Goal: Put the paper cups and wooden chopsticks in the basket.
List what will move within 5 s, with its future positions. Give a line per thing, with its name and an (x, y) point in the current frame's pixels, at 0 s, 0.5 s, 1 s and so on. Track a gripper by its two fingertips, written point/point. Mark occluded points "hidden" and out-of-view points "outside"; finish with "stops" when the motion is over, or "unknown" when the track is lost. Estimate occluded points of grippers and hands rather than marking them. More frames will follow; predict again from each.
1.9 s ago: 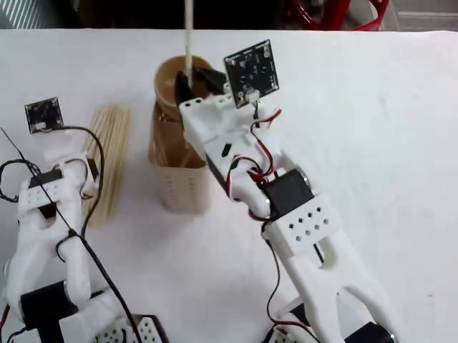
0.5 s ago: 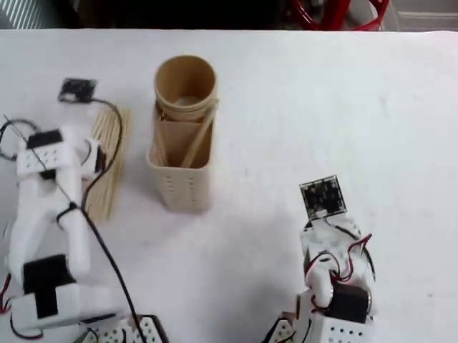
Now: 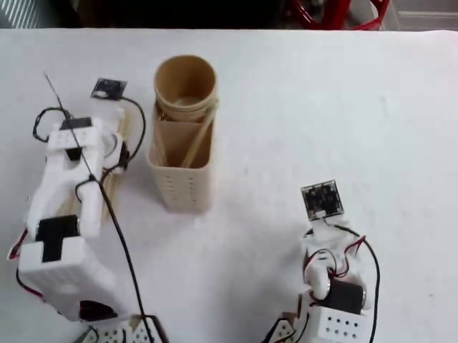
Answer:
wooden chopstick: (118, 164) (122, 164) (112, 154) (125, 160) (144, 171) (183, 199) (228, 222) stops
wooden chopstick: (114, 164) (118, 163) (110, 149) (120, 112) (134, 69) (153, 52) (201, 69) (231, 91) (243, 116) (241, 126) (241, 126)
wooden chopstick: (111, 164) (114, 163) (107, 149) (117, 112) (130, 69) (148, 52) (190, 66) hidden hidden (185, 173) (185, 173)
left gripper: (102, 153)/(124, 155) (112, 161)/(127, 164) (106, 147)/(114, 149) (116, 113)/(123, 115) (130, 74)/(138, 76) (147, 54)/(157, 57) (188, 76)/(198, 79) (186, 86)/(200, 91) (154, 88)/(169, 93) (87, 99)/(104, 99) (97, 146)/(119, 148)

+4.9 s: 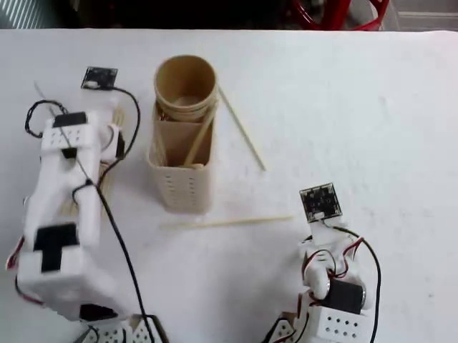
pair of wooden chopsticks: (108, 164) (110, 164) (110, 163) (108, 158) (101, 131) (107, 89) (146, 75) (185, 61) hidden hidden hidden
left gripper: (96, 142)/(117, 144) (101, 156)/(122, 159) (103, 157)/(120, 160) (105, 155)/(116, 157) (99, 131)/(106, 133) (104, 91)/(112, 94) (143, 77)/(151, 81) (182, 63)/(191, 69) (194, 68)/(206, 75) (188, 86)/(204, 94) (158, 108)/(175, 116)

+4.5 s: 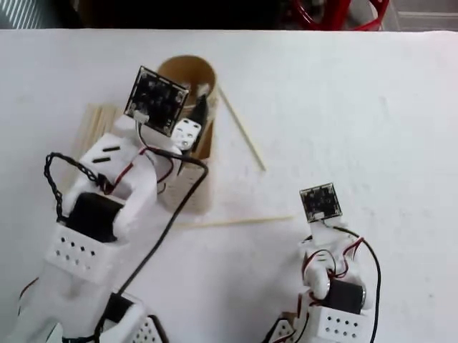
pair of wooden chopsticks: (102, 162) hidden hidden hidden (102, 162) (104, 162) (110, 163) (114, 164) (114, 164) (111, 162) (107, 156)
left gripper: (188, 86)/(204, 94) (158, 108)/(175, 116) (127, 131)/(146, 137) (97, 153)/(117, 159) (89, 154)/(109, 159) (89, 160)/(109, 167) (97, 165)/(116, 174) (105, 166)/(122, 174) (108, 165)/(121, 172) (107, 165)/(117, 169) (103, 159)/(111, 163)

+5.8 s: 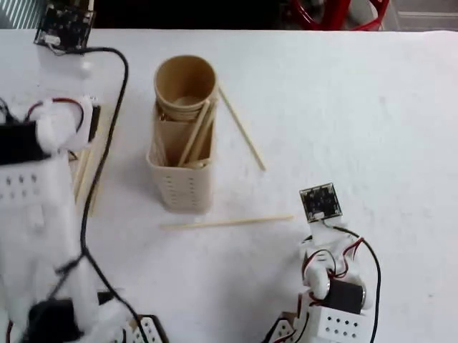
pair of wooden chopsticks: (84, 69) (140, 55) (162, 70) (185, 84) (191, 145) stops
left gripper: (79, 73)/(87, 74) (135, 61)/(145, 64) (155, 73)/(166, 76) (175, 85)/(188, 89) (121, 99)/(143, 102) (81, 108)/(103, 109) (73, 136)/(94, 142) (69, 171)/(89, 181) (84, 174)/(106, 185) (89, 173)/(106, 181) (91, 170)/(99, 175)

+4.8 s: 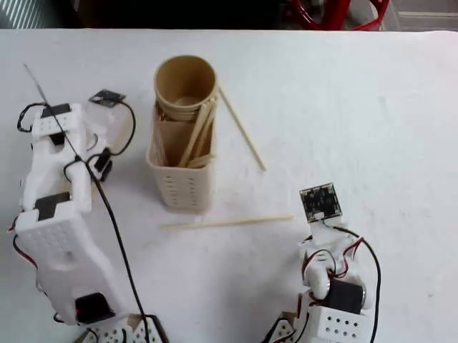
pair of wooden chopsticks: (104, 164) (93, 148) (86, 108) (115, 69) (200, 72) (226, 85) hidden hidden hidden (186, 146) (186, 146)
left gripper: (93, 174)/(103, 180) (86, 160)/(92, 164) (76, 126)/(83, 130) (109, 77)/(117, 80) (192, 78)/(202, 82) (204, 105)/(213, 109) (186, 104)/(200, 112) (128, 121)/(143, 127) (60, 141)/(76, 144) (19, 160)/(37, 160) (36, 166)/(54, 167)

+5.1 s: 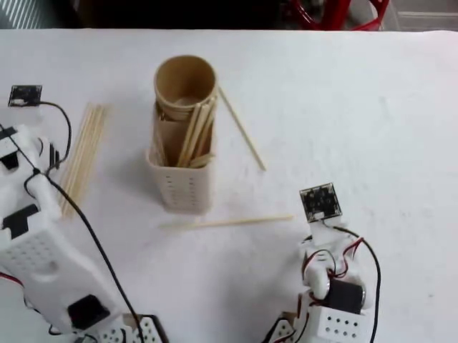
bundle of wooden chopsticks: (84, 160) (88, 160) (102, 164) (106, 166) (107, 166) stops
left gripper: (40, 167)/(57, 168) (56, 162)/(73, 166) (71, 171)/(87, 180) (70, 141)/(86, 149) (94, 142)/(111, 150) (103, 167)/(123, 174) (106, 172)/(126, 178) (108, 174)/(128, 180) (107, 170)/(126, 175) (101, 168)/(120, 174) (103, 170)/(122, 176)

